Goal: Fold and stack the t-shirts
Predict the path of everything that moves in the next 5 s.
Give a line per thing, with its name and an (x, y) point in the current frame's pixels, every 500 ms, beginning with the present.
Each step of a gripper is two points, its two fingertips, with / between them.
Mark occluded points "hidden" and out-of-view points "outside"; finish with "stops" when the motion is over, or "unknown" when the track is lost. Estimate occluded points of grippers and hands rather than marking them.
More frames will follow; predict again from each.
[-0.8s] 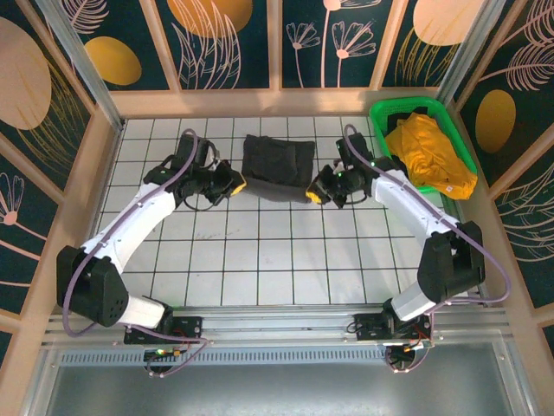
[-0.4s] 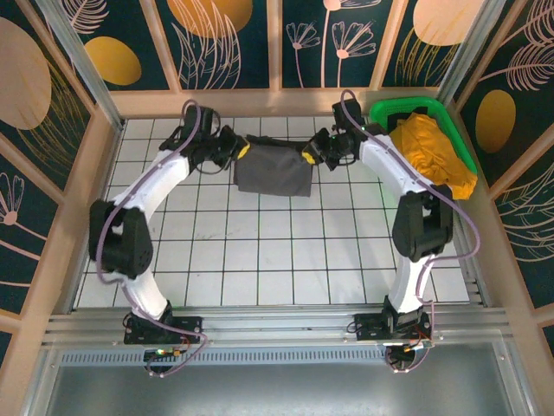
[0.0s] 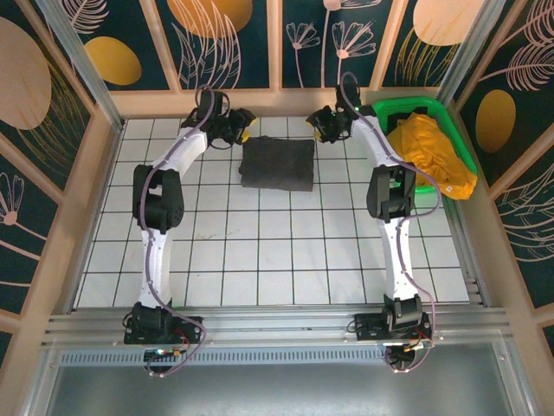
dark gray t-shirt: (277, 163) (277, 163) (277, 163) (272, 161) (244, 149) (163, 146) stops
robot's left gripper: (249, 132)/(254, 121) (256, 168)/(262, 153) (288, 196)/(293, 179) (294, 187)/(297, 176) (253, 173)/(253, 173) (181, 165)/(181, 165) (170, 175)/(175, 166) (150, 158)/(165, 133) (122, 216)/(148, 196) (133, 199)/(160, 185) (140, 198)/(170, 189)
robot's right gripper: (309, 124)/(314, 133) (311, 136)/(322, 147) (317, 160)/(328, 173) (325, 156)/(335, 169) (326, 157)/(336, 170) (319, 151)/(328, 164) (310, 139)/(318, 151) (326, 121)/(339, 139) (385, 172)/(417, 183) (385, 191)/(414, 201) (378, 190)/(407, 196)

